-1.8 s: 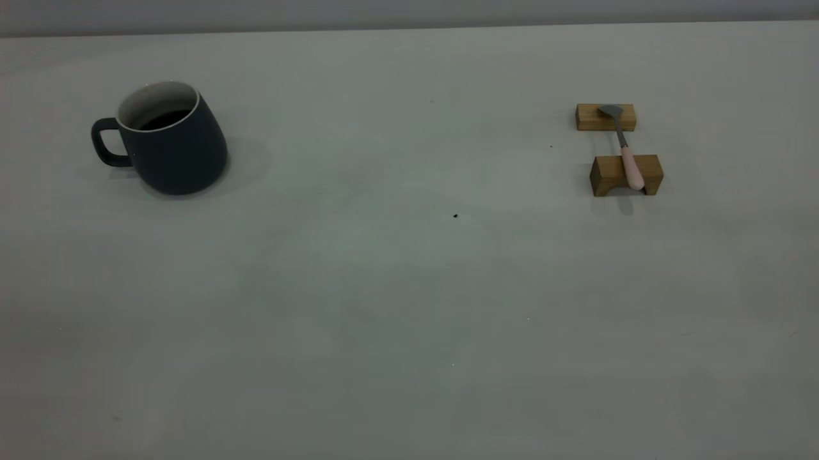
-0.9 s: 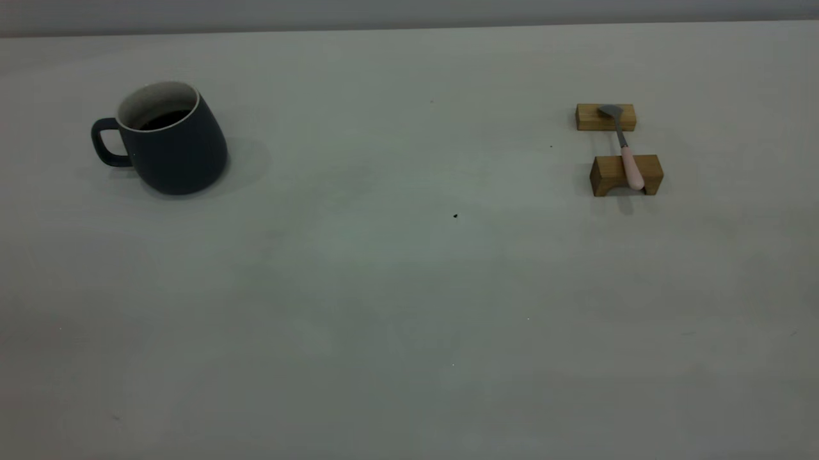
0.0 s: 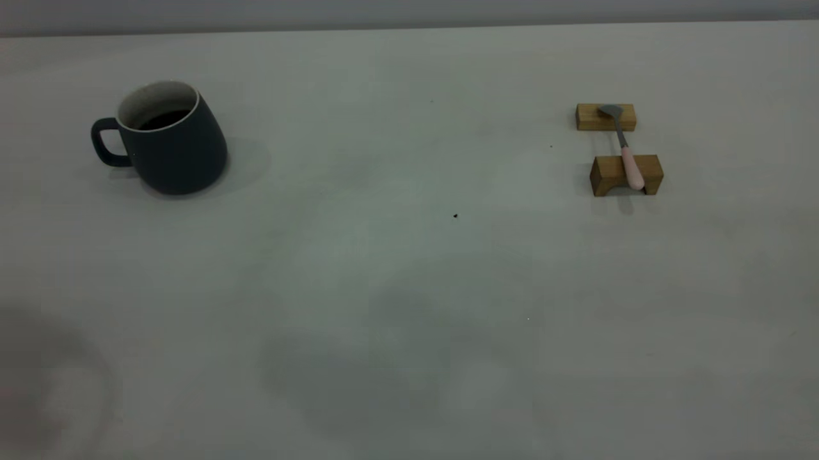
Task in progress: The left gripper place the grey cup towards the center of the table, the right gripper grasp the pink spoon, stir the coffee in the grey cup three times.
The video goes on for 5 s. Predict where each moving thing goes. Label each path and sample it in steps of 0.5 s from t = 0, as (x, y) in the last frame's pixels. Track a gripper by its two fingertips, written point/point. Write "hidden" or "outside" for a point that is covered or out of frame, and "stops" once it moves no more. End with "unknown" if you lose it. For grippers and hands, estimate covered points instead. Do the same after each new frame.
dark grey cup with coffee: (166, 138) (166, 138) (166, 138) (166, 138) (185, 139) (225, 142) (296, 149) (334, 152) stops
robot's left gripper: outside outside (52, 51)/(48, 97) (103, 91)/(98, 134) (118, 112)/(112, 145) (178, 118)/(172, 142) (256, 124)/(250, 149) (294, 117)/(286, 164) outside outside outside

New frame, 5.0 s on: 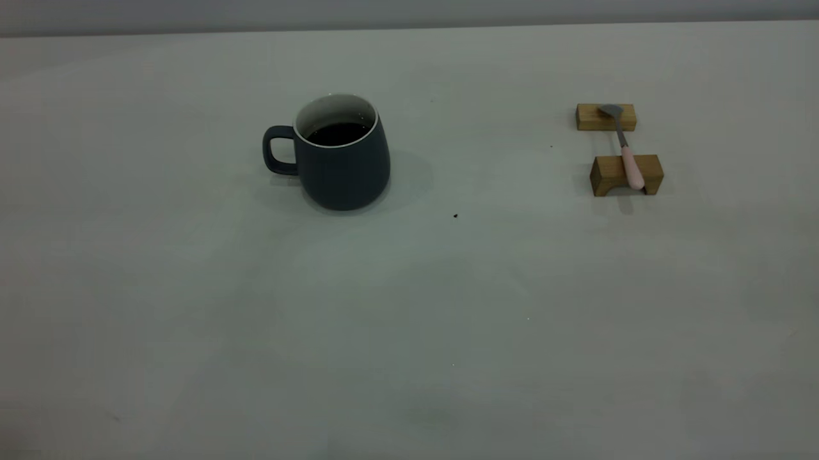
pink-handled spoon: (623, 147) (623, 147) (623, 147) (623, 147) (623, 147) (623, 147) (623, 147) (623, 147) hidden hidden (609, 68)
robot's right gripper: outside outside outside outside outside outside (760, 87)/outside (637, 152)/(691, 143) (616, 181)/(666, 172) (619, 187)/(657, 181) (646, 154)/(659, 152)

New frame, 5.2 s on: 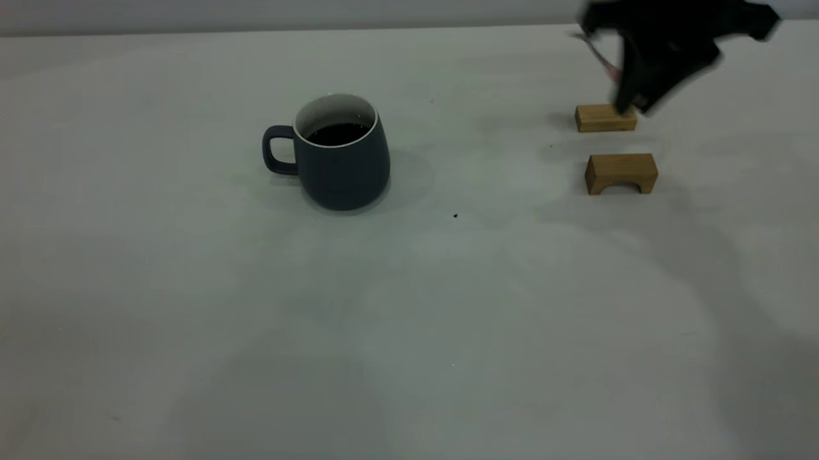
pink-handled spoon: (609, 68) hidden (335, 57) (326, 81) (325, 111) (336, 115) (342, 112) (348, 109) (330, 109) (329, 107) (332, 117)
robot's right gripper: (620, 112)/(634, 112) outside/(376, 2) outside (275, 5)/(275, 21) (312, 70)/(311, 83) (299, 56)/(299, 70) (311, 62)/(310, 74) (328, 59)/(328, 72) (296, 56)/(295, 69) (303, 55)/(305, 70) (307, 69)/(310, 86)

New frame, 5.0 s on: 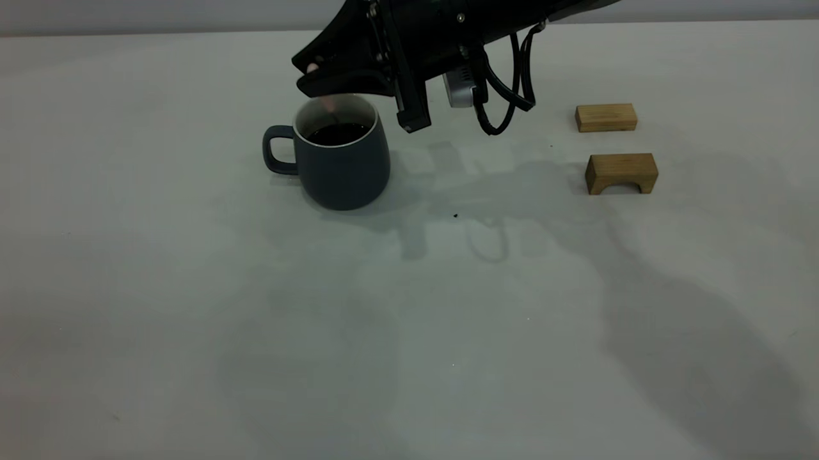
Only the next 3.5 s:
pink-handled spoon: (333, 118) (325, 139) (326, 146) stops
robot's right gripper: (307, 71)/(311, 89) (299, 64)/(330, 132) outside outside outside outside outside outside

